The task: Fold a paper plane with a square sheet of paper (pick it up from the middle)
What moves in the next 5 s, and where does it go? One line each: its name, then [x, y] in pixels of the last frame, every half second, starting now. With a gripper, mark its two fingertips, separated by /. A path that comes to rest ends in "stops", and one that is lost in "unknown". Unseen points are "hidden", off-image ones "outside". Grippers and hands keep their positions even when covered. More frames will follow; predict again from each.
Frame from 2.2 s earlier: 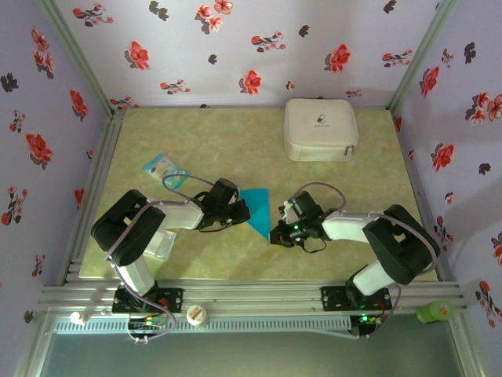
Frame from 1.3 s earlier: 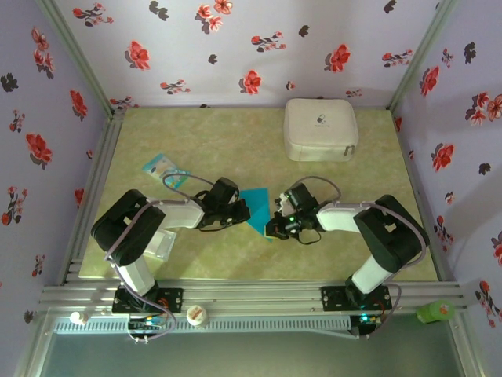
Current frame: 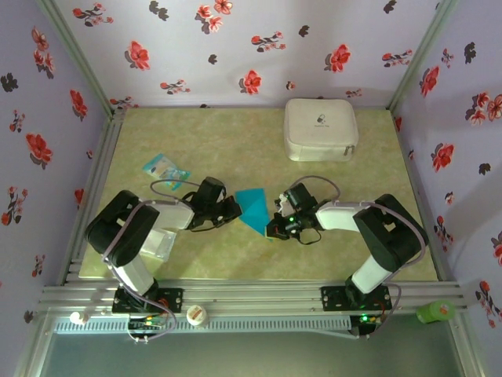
robot's left gripper: [241, 212]/[241, 212] [236, 205]/[239, 204] [232, 207]/[240, 204] [237, 210]/[244, 206] [244, 204]/[245, 203] stops
robot's right gripper: [267, 235]/[267, 235] [270, 212]/[277, 214] [270, 213]/[277, 215] [271, 212]/[278, 214] [277, 215]/[284, 216] [269, 230]/[277, 223] [265, 227]/[271, 219] [266, 225]/[270, 220] stops

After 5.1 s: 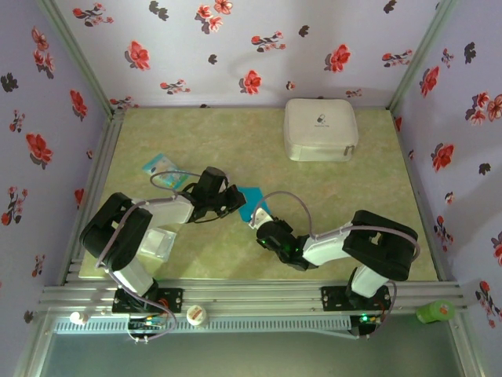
robot's left gripper: [245, 202]/[246, 202] [242, 199]/[246, 197] [234, 195]/[238, 192] [233, 197]/[238, 193] [234, 197]/[238, 194] [237, 199]/[239, 197] [243, 203]/[243, 203] [242, 207]/[242, 207] [242, 209]/[242, 209] stops

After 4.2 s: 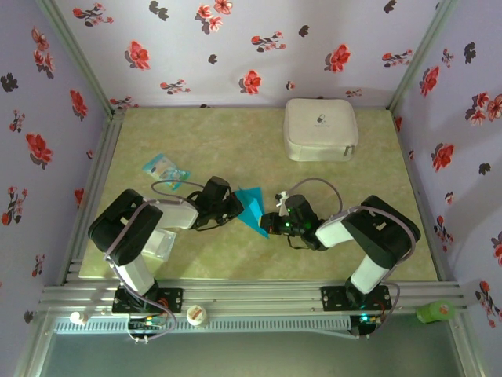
robot's left gripper: [242, 209]/[243, 209] [241, 211]/[241, 210] [240, 211]/[241, 211] [240, 211]/[240, 211] [241, 207]/[241, 207] [243, 203]/[243, 203] [244, 208]/[244, 208] [244, 209]/[245, 209] [243, 211]/[243, 210] [242, 209]/[242, 209] [252, 200]/[252, 200]

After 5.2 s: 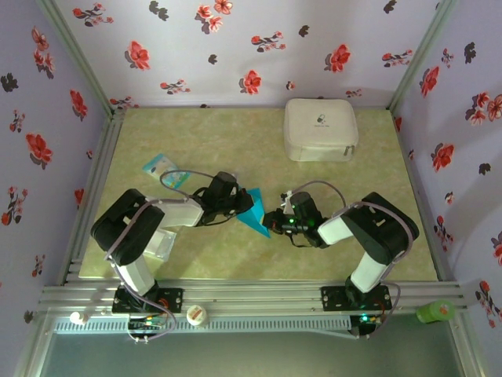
robot's right gripper: [261, 222]/[261, 222] [261, 222]/[262, 222] [262, 221]/[262, 221] [262, 221]/[262, 221] [262, 221]/[262, 221] [262, 221]/[262, 221] [263, 223]/[265, 224] [266, 228]/[267, 229] [268, 231]/[269, 231] [268, 233]/[269, 234] [271, 236]/[272, 236]

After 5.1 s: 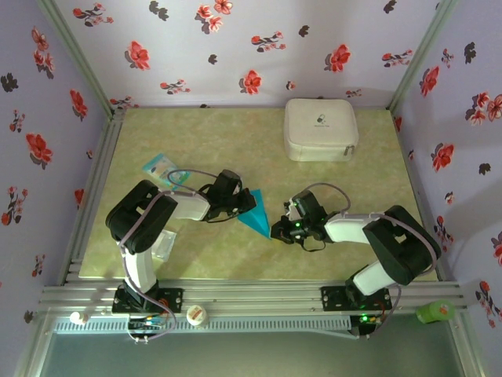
robot's right gripper: [271, 236]/[272, 236] [270, 223]/[276, 225] [260, 218]/[260, 218] [261, 223]/[261, 223] [269, 232]/[269, 232] [273, 227]/[273, 227] [260, 225]/[260, 225] [262, 231]/[262, 231] [267, 237]/[268, 238] [269, 235]/[270, 235] [257, 216]/[258, 217]

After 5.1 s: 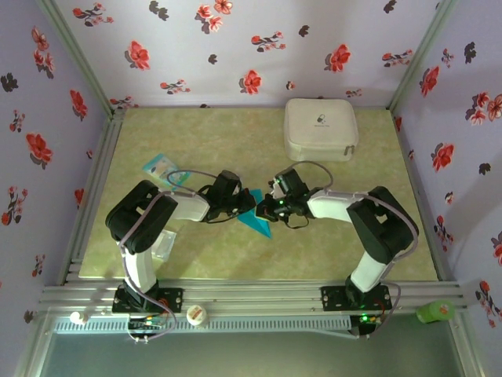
robot's left gripper: [254, 204]/[255, 204] [254, 204]/[254, 204] [256, 206]/[256, 206] [250, 207]/[250, 206] [241, 199]/[241, 199] [250, 193]/[251, 193] [244, 197]/[244, 196] [236, 192]/[237, 191] [243, 189]/[245, 188] [245, 201]/[245, 201] [245, 200]/[246, 200]

